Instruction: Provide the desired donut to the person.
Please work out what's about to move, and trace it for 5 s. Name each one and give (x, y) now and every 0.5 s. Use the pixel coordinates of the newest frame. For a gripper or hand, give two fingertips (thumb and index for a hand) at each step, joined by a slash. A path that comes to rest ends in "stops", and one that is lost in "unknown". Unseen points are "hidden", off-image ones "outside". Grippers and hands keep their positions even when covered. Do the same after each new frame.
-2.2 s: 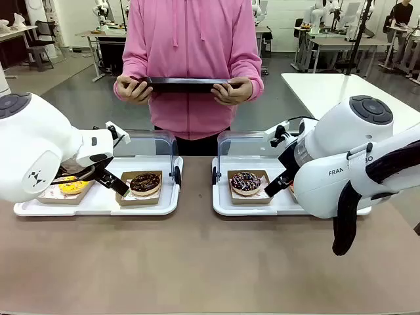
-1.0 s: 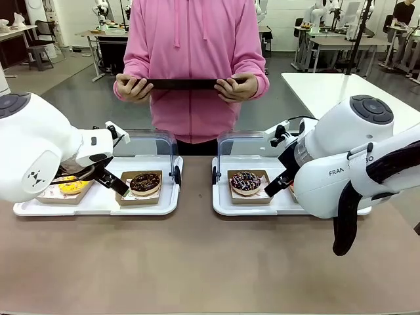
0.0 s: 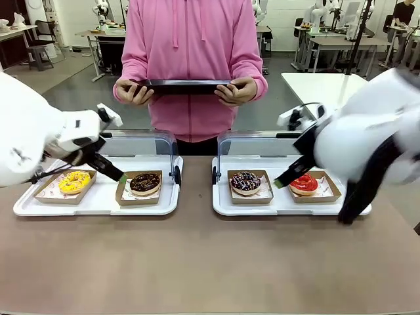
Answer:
hand on the left: (133, 82)/(136, 85) (134, 82)/(136, 85) (135, 81)/(137, 85) (134, 81)/(136, 84) (133, 81)/(136, 84) (134, 81)/(136, 85) (134, 81)/(136, 85) (134, 82)/(136, 86) (134, 82)/(136, 86) (132, 82)/(136, 87) (135, 98)/(135, 106)
hand on the right: (232, 82)/(228, 85) (232, 81)/(229, 85) (233, 81)/(230, 84) (232, 80)/(229, 83) (232, 80)/(228, 83) (232, 80)/(229, 83) (232, 80)/(229, 83) (232, 80)/(229, 84) (231, 81)/(228, 84) (232, 84)/(229, 92) (238, 89)/(234, 102)
robot's left gripper: (124, 180)/(105, 165) (85, 153)/(71, 137) (53, 141)/(38, 125) (36, 133)/(21, 117) (21, 129)/(5, 113) (9, 133)/outside (5, 134)/outside stops
robot's right gripper: (297, 170)/(277, 184) (346, 159)/(338, 175) (360, 148)/(353, 163) (368, 138)/(361, 152) (373, 128)/(366, 143) (373, 127)/(366, 142) (374, 125)/(367, 141) (374, 117)/(367, 133) stops

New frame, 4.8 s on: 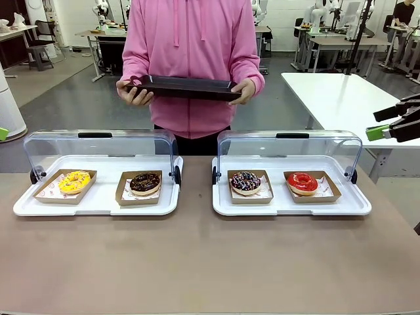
black serving tray: (184, 88) (199, 88) (208, 87) (208, 86) (202, 85) (196, 85) stops
hand on the left: (129, 82)/(135, 89) (144, 121)/(135, 132) (147, 120)/(136, 131) (148, 120)/(136, 131) (147, 121)/(136, 131) stops
hand on the right: (232, 90)/(230, 103) (246, 89)/(241, 100) (255, 87)/(249, 99) (255, 85)/(249, 97) (249, 83)/(244, 95) (244, 81)/(239, 93) stops
robot's left gripper: (5, 135)/outside (5, 135)/outside (5, 135)/outside (6, 136)/outside (74, 166)/(68, 139) (109, 184)/(111, 160) (112, 197)/(120, 175) (116, 203)/(122, 181) (115, 205)/(119, 183) (115, 206)/(120, 184) (121, 205)/(124, 189)

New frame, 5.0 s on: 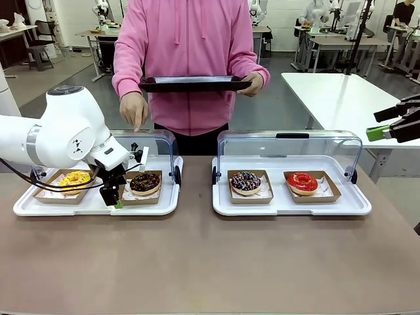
chocolate donut in cardboard box: (140, 188) (141, 186) (141, 184) (139, 185) (128, 183) (116, 159) (105, 151) (94, 143) (87, 138) stops
black serving tray: (194, 84) (194, 84) (195, 85) (196, 85) (197, 85) (196, 86) (193, 88) (191, 90) (189, 102) (189, 119) (189, 121)
hand on the left: (144, 121)/(136, 131) (144, 121)/(136, 131) (144, 121)/(136, 131) (145, 121)/(136, 131) (144, 116)/(138, 126) (141, 94)/(143, 104) (140, 90)/(140, 100) (140, 85)/(138, 97) (134, 91)/(133, 105) (127, 106)/(128, 122) (125, 109)/(128, 124)
hand on the right: (242, 80)/(237, 92) (242, 81)/(237, 92) (243, 81)/(238, 93) (244, 81)/(239, 93) (245, 82)/(240, 94) (245, 83)/(241, 96) (245, 83)/(242, 97) (245, 83)/(242, 99) (247, 95)/(247, 110) (250, 114)/(254, 124) (250, 116)/(254, 124)
robot's left gripper: (121, 205)/(124, 189) (122, 201)/(123, 196) (124, 201)/(124, 199) (122, 199)/(122, 198) (109, 201)/(109, 200) (82, 173)/(83, 172) (56, 162)/(57, 161) (56, 158)/(56, 157) stops

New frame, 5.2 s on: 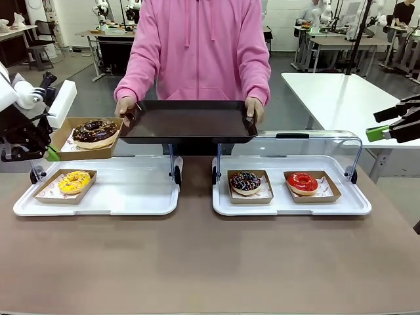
chocolate donut in cardboard box: (87, 138) (87, 138) (87, 138) (102, 112) (133, 99) (153, 105) (160, 113) stops
robot's left gripper: (56, 158)/(56, 157) (56, 158)/(56, 157) (56, 158)/(56, 158) (73, 122)/(74, 122) (115, 104)/(115, 104) (140, 116)/(140, 115) (138, 122)/(142, 116) (133, 124)/(141, 111) stops

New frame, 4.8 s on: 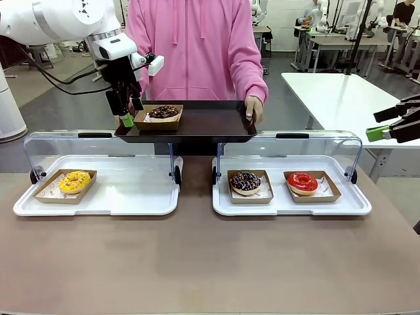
chocolate donut in cardboard box: (159, 117) (159, 110) (160, 97) (160, 97) (160, 97) (160, 97) (159, 97) (159, 97) (159, 96) (166, 96) (172, 96)
black serving tray: (188, 121) (186, 112) (183, 101) (183, 101) (183, 100) (183, 100) (183, 100) (183, 100) (183, 100) (189, 100) (195, 99)
hand on the left: (121, 110)/(127, 125) (124, 104)/(129, 117) (133, 93)/(130, 104) (135, 93)/(130, 104) (136, 94)/(131, 105) (136, 96)/(130, 106) (136, 96)/(130, 106) (136, 96)/(130, 105) (136, 96)/(130, 105) (115, 105)/(102, 114) (95, 113)/(73, 122)
hand on the right: (249, 116)/(253, 124) (245, 104)/(249, 116) (238, 93)/(240, 108) (234, 99)/(238, 108) (233, 103)/(239, 107) (233, 104)/(239, 107) (233, 103)/(239, 106) (233, 102)/(238, 106) (233, 100)/(238, 105) (239, 98)/(244, 105) (245, 96)/(249, 105)
robot's left gripper: (131, 126)/(141, 111) (131, 125)/(141, 110) (131, 125)/(141, 110) (112, 132)/(115, 113) (76, 157)/(68, 136) (51, 146)/(41, 129) (39, 144)/(28, 129) stops

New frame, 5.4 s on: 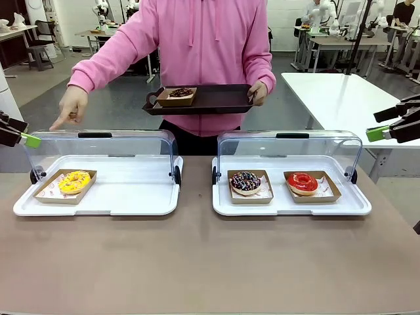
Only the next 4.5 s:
chocolate donut in cardboard box: (177, 96) (173, 95) (164, 94) (163, 93) stops
black serving tray: (200, 99) (195, 98) (187, 98) (185, 97) stops
hand on the right: (249, 94)/(253, 104) (246, 94)/(249, 105) (238, 94)/(241, 104) (236, 93)/(239, 103) (235, 93)/(238, 103) stops
robot's left gripper: (38, 143)/(27, 128) (38, 143)/(27, 128) (35, 149)/(25, 131) outside/(13, 155) outside/(14, 156) (26, 207)/(47, 185) (29, 211)/(47, 189) (31, 211)/(47, 189) (41, 202)/(44, 197) (42, 204)/(46, 198)

